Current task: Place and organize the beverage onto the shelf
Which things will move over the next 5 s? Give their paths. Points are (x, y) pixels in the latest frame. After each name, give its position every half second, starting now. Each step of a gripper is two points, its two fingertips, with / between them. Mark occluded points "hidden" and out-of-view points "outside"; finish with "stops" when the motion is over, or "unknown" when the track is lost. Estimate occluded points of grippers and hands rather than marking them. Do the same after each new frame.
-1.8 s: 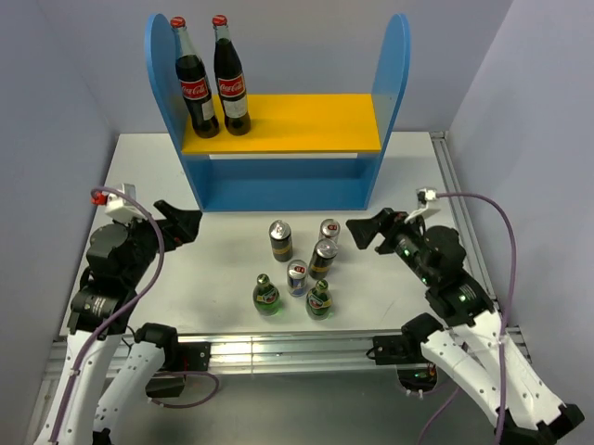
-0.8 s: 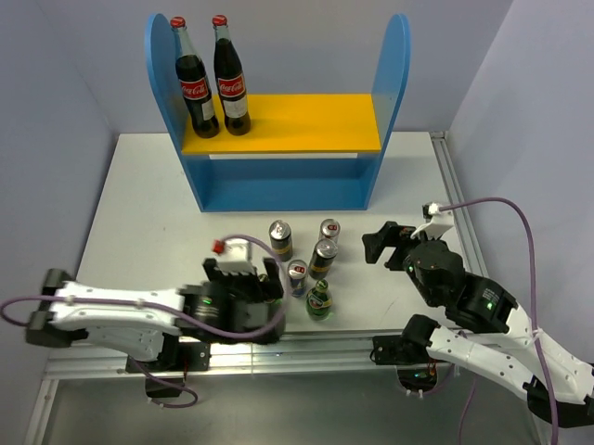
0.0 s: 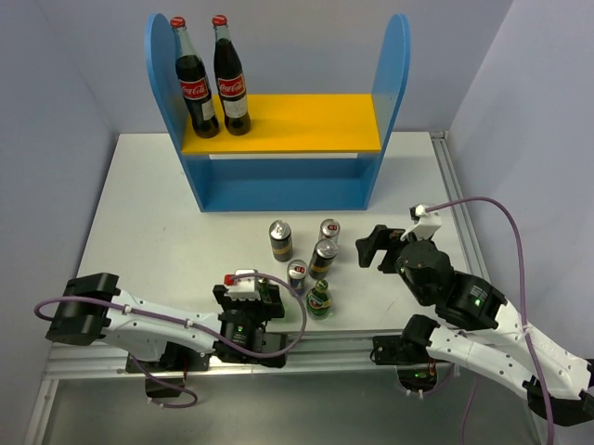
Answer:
green glass bottle: (266, 296) (262, 292) (255, 284) (243, 251) (230, 212) hidden hidden hidden hidden hidden hidden
robot's left gripper: (241, 285)/(276, 285) (253, 264)/(267, 264) (250, 257)/(265, 257) (218, 225)/(232, 223) (215, 191)/(228, 189) (208, 180)/(221, 177) (210, 172)/(222, 169) (206, 163)/(217, 160) (204, 161)/(215, 156) (195, 160)/(217, 151) (193, 165)/(223, 157)
robot's right gripper: (357, 241)/(389, 242) (355, 243)/(387, 243) (354, 243)/(386, 243) (352, 244)/(384, 244) (349, 246)/(381, 245) (345, 249)/(377, 247) (342, 252)/(373, 248) (340, 254)/(372, 249) stops

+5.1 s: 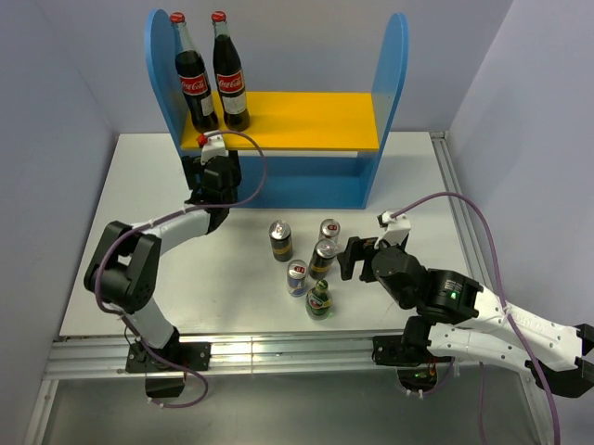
green glass bottle: (319, 300) (319, 300) (319, 300) (319, 300) (319, 300) (323, 299) (327, 298) (314, 302) (301, 306) (275, 284) (245, 246)
robot's left gripper: (193, 168)/(224, 162) (183, 152)/(218, 142) (230, 195)/(266, 194) (291, 283)/(318, 308) (300, 303)/(327, 326) (313, 301)/(344, 317) (313, 294)/(343, 305) (316, 291)/(340, 297) (292, 308)/(318, 311) (261, 297)/(288, 299) (230, 253)/(255, 252)

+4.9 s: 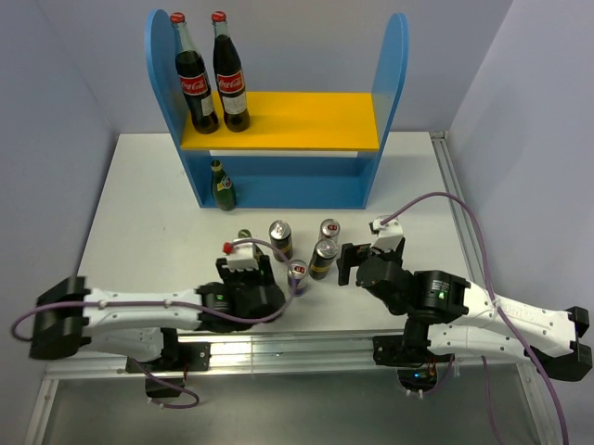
green glass bottle: (223, 187) (223, 187) (223, 187) (219, 183) (215, 178) stops
green glass bottle: (248, 254) (238, 223) (233, 200) (234, 191) (238, 181) stops
robot's left gripper: (241, 264)/(266, 262) (225, 224)/(249, 224) (224, 210)/(247, 209) (225, 201)/(247, 200) (230, 192)/(251, 190) (231, 184)/(252, 182) (226, 180)/(254, 176) (225, 185)/(255, 181) (228, 204)/(260, 199) (245, 261)/(275, 266) (257, 257)/(287, 262)

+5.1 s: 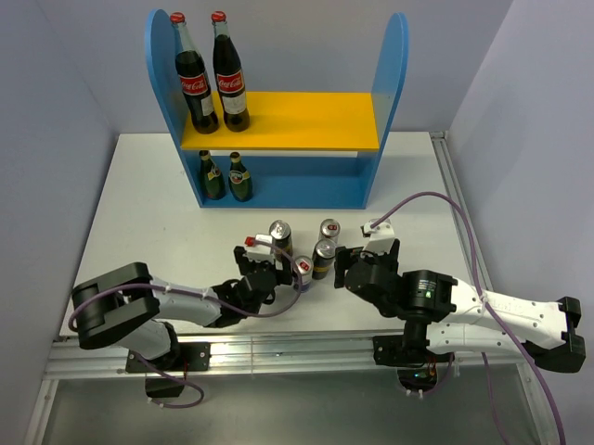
black and yellow can: (281, 241) (281, 241) hidden hidden hidden hidden (292, 104) stops
robot's left gripper: (259, 253)/(289, 258) (271, 236)/(298, 240) (273, 234)/(292, 237) (286, 169)/(309, 172) (281, 119)/(304, 121) (287, 109)/(309, 111) (279, 102)/(312, 104) (280, 112)/(314, 116) (264, 136)/(301, 140) (240, 222)/(276, 226) (224, 248)/(259, 249)
robot's right gripper: (336, 263)/(371, 258) (336, 264)/(370, 258) (336, 264)/(370, 258) (337, 263)/(371, 257) (336, 263)/(370, 258) (336, 265)/(371, 259) (336, 265)/(370, 259) (337, 265)/(371, 259) (336, 265)/(371, 260) (317, 274)/(351, 269) (314, 273)/(347, 272)

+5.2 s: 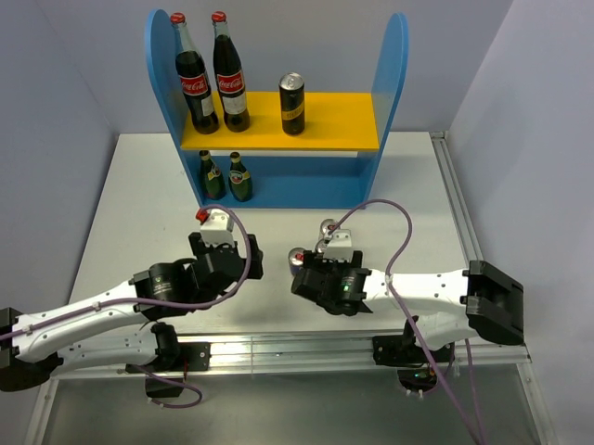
black and yellow can: (324, 259) (325, 257) hidden (345, 247) (343, 224) hidden hidden hidden hidden (326, 100) (331, 101)
robot's left gripper: (225, 251)/(260, 253) (223, 253)/(259, 255) (222, 259)/(258, 261) (219, 260)/(255, 263) (203, 255)/(241, 255) (196, 254)/(233, 254) (198, 255)/(236, 256) (200, 258)/(238, 260) stops
robot's right gripper: (313, 268)/(346, 268) (310, 260)/(341, 262) (319, 257)/(340, 260) (323, 259)/(345, 264) (325, 227)/(349, 232) (335, 153)/(362, 156) (325, 116)/(350, 119) (317, 108)/(341, 110) (314, 106)/(348, 111) (318, 113)/(353, 119) (324, 134)/(359, 141)

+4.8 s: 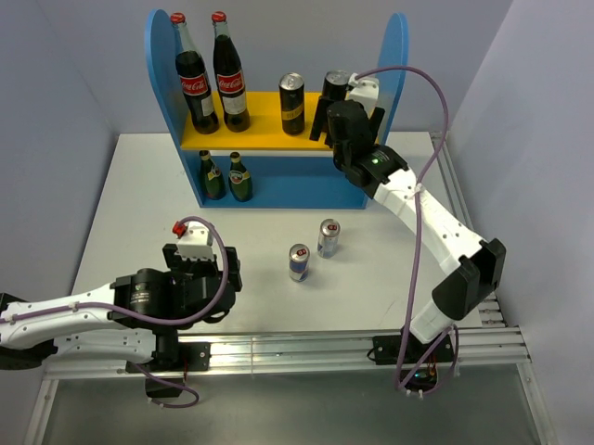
blue and silver can: (298, 262) (298, 262) (298, 262) (302, 257) (309, 245) hidden hidden hidden hidden (307, 186) (307, 186)
robot's left gripper: (199, 259)/(237, 261) (211, 260)/(249, 264) (269, 279)/(301, 289) (293, 263)/(324, 272) (298, 248)/(316, 252) (292, 235)/(310, 238) (290, 187)/(307, 188) (295, 183)/(312, 184) (294, 181)/(318, 182) (290, 182)/(318, 184) (290, 195)/(320, 199)
robot's right gripper: (322, 122)/(358, 129) (324, 186)/(360, 191) (337, 238)/(370, 241) (342, 245)/(374, 248) (344, 248)/(376, 251) stops

